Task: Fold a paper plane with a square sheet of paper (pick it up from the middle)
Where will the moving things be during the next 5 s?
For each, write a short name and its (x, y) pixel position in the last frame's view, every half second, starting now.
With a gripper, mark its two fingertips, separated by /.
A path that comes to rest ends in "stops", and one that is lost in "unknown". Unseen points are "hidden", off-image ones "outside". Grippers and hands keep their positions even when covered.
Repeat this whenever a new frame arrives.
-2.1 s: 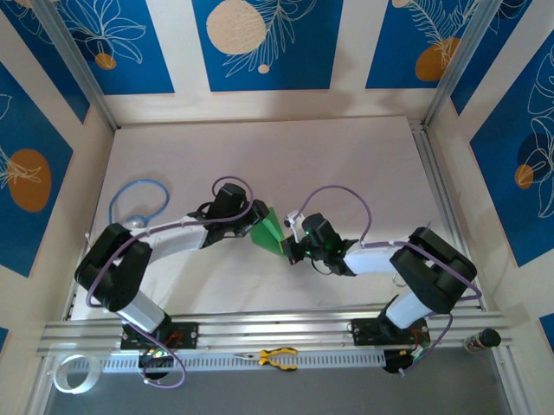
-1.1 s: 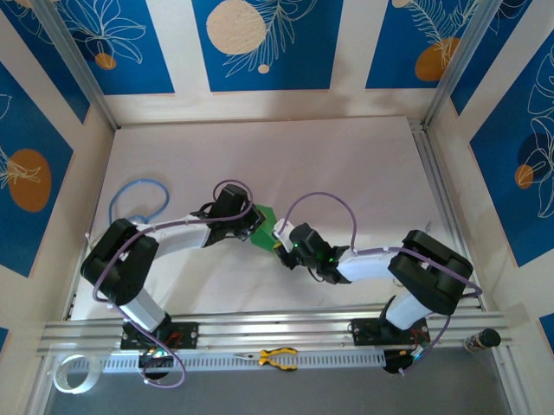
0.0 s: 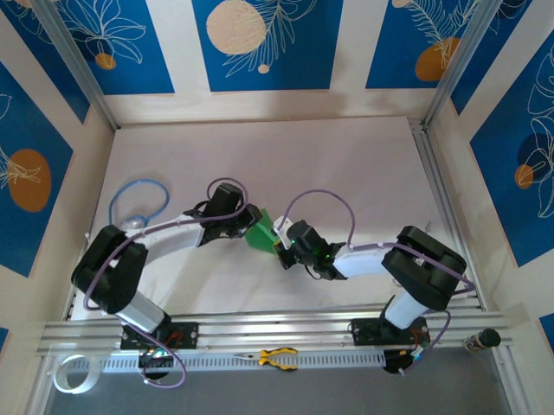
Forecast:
robot's left gripper: (251, 224)/(259, 217) (246, 224)/(254, 216) (243, 225)/(249, 219) (246, 222)/(250, 218) (251, 223)/(254, 221) (254, 225)/(255, 224) (253, 233)/(254, 232) stops

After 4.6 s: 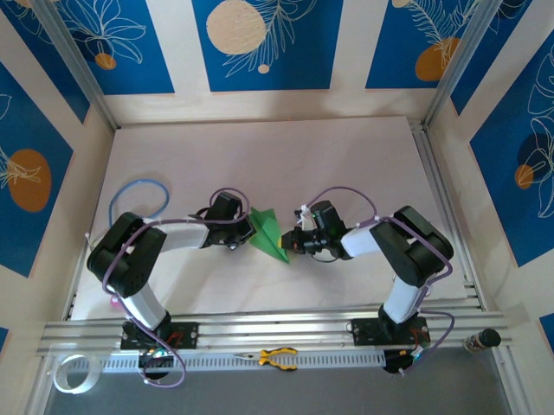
robot's left gripper: (253, 234)/(254, 234) (253, 234)/(254, 234) (251, 234)/(253, 232) (270, 223)/(272, 222) (271, 228)/(272, 227) stops
robot's right gripper: (280, 244)/(280, 244) (280, 245)/(280, 245) (279, 245)/(279, 245) (279, 245)/(279, 245) (279, 245)/(279, 245) (279, 245)/(279, 245) (279, 245)/(279, 245) (279, 247)/(281, 248) (281, 253)/(282, 254) (284, 258)/(285, 258) (285, 259)/(286, 259)

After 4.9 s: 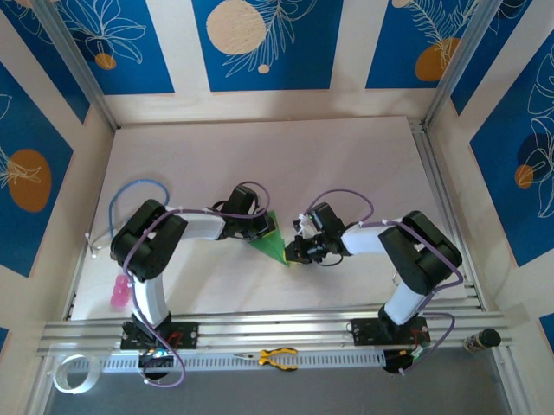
robot's right gripper: (285, 259)/(286, 259) (285, 259)/(286, 260) (285, 259)/(286, 260) (285, 259)/(286, 260) (284, 259)/(286, 260) (284, 259)/(286, 260) (286, 261)/(288, 261) (287, 262)/(290, 262) (288, 263)/(290, 263) (290, 258)/(293, 259) (277, 252)/(277, 252)

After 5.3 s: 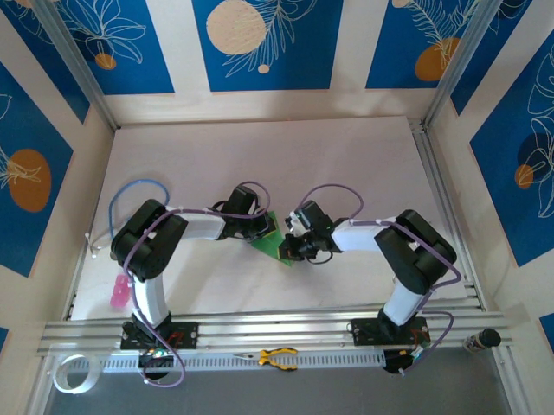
robot's left gripper: (274, 230)/(275, 230) (276, 232)/(277, 232) (279, 228)/(280, 227) (281, 225)/(282, 225) (281, 225)/(282, 225) (282, 225)/(283, 224) (283, 224)/(284, 223) (286, 236)/(287, 236) (284, 235)/(285, 235) (278, 226)/(279, 226) (272, 218)/(273, 218)
robot's right gripper: (281, 256)/(281, 256) (289, 263)/(290, 263) (304, 264)/(305, 264) (298, 236)/(299, 236) (290, 238)/(290, 238) stops

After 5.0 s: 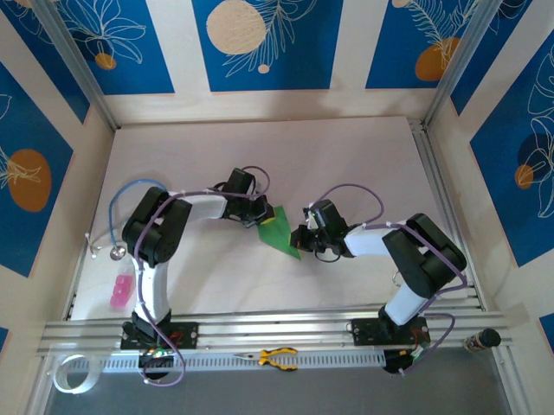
robot's left gripper: (272, 218)/(273, 217) (259, 206)/(260, 206) (251, 192)/(253, 191) (274, 207)/(275, 207) (267, 217)/(268, 217) (254, 209)/(256, 208) (274, 215)/(276, 214) (281, 217)/(283, 216) (285, 218)/(287, 218) (280, 231)/(282, 231) (281, 231)/(282, 231)

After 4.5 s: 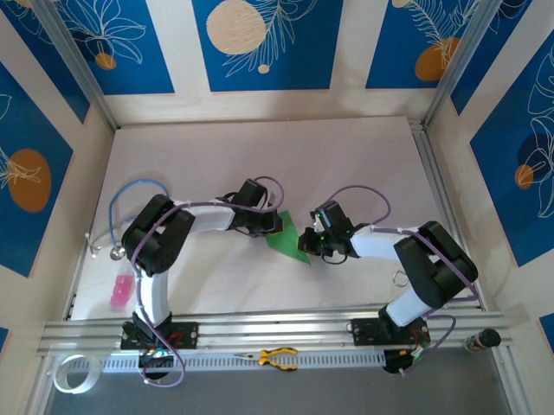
robot's right gripper: (301, 246)/(301, 246) (296, 244)/(296, 244) (286, 240)/(286, 240) (293, 248)/(293, 248) (306, 264)/(306, 264) (314, 257)/(319, 260) (309, 260)/(314, 264) (308, 260)/(313, 265) (311, 258)/(317, 263) stops

